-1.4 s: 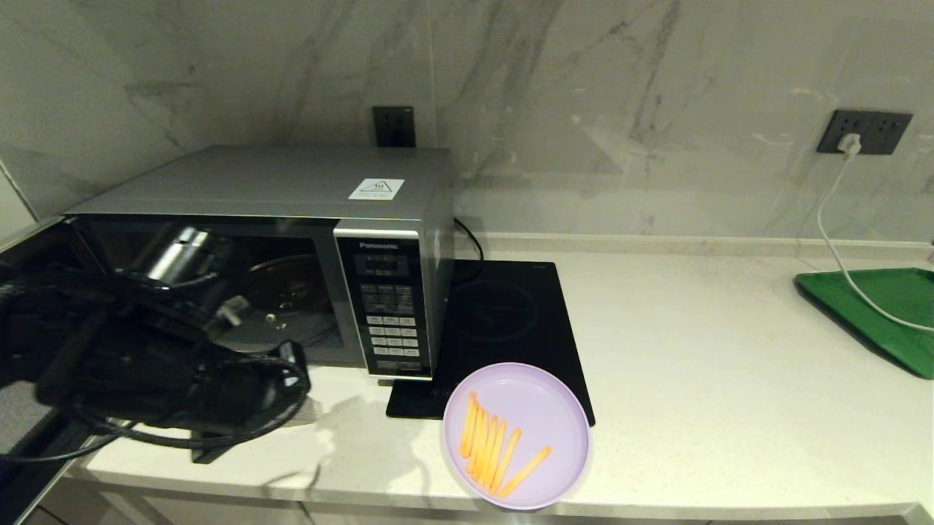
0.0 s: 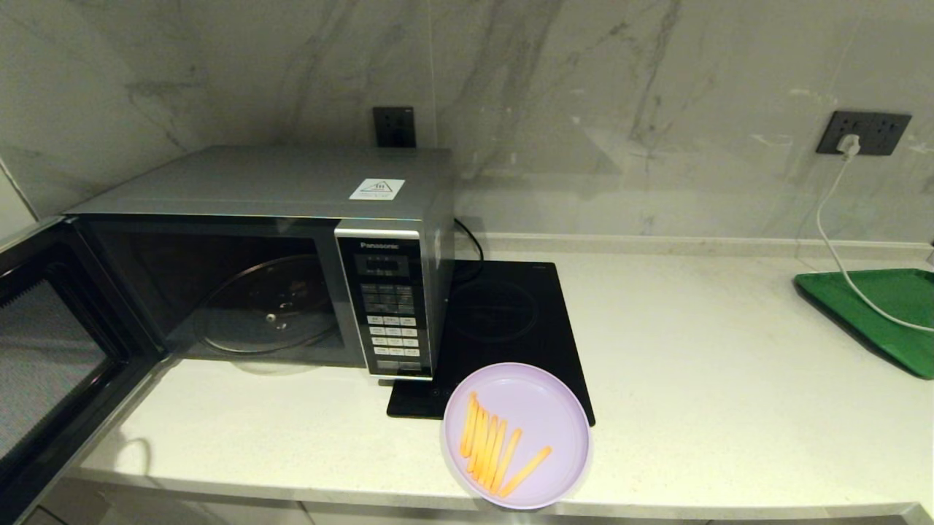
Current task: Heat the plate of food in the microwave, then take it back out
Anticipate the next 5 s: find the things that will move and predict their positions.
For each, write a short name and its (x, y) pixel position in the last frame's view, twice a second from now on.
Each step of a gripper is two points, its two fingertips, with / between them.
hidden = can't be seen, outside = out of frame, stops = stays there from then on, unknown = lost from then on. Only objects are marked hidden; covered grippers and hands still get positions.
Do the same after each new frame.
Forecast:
silver-framed microwave door: (53, 359) (59, 364) (126, 343) (197, 321) (207, 316) (201, 320) (210, 309) (215, 300) stops
robot's left gripper: outside outside outside (147, 381)/(150, 380) (200, 344)/(203, 343) (238, 341)/(241, 340) (279, 292)/(282, 292) (324, 267)/(326, 267) (328, 284)/(330, 283) (168, 305)/(171, 305) outside

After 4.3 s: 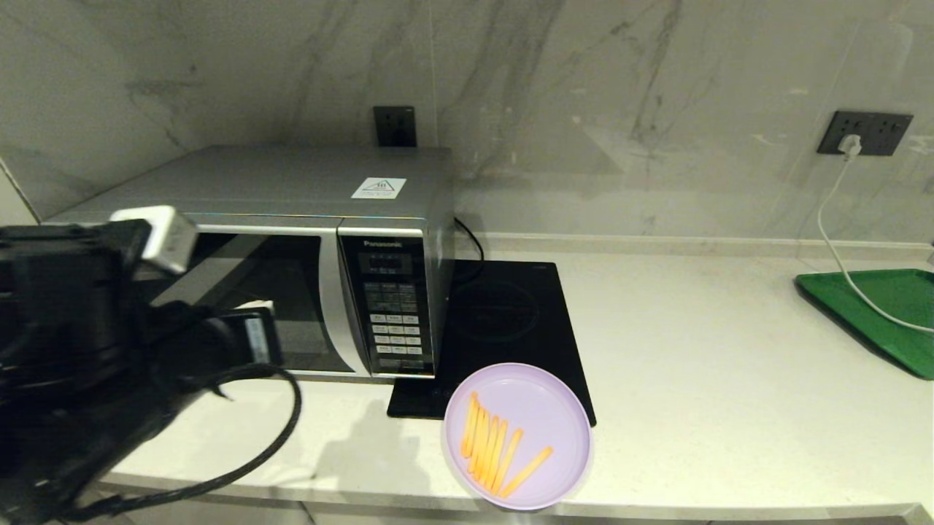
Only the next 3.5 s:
robot's left gripper: (263, 300)/(266, 299) outside outside outside outside outside stops

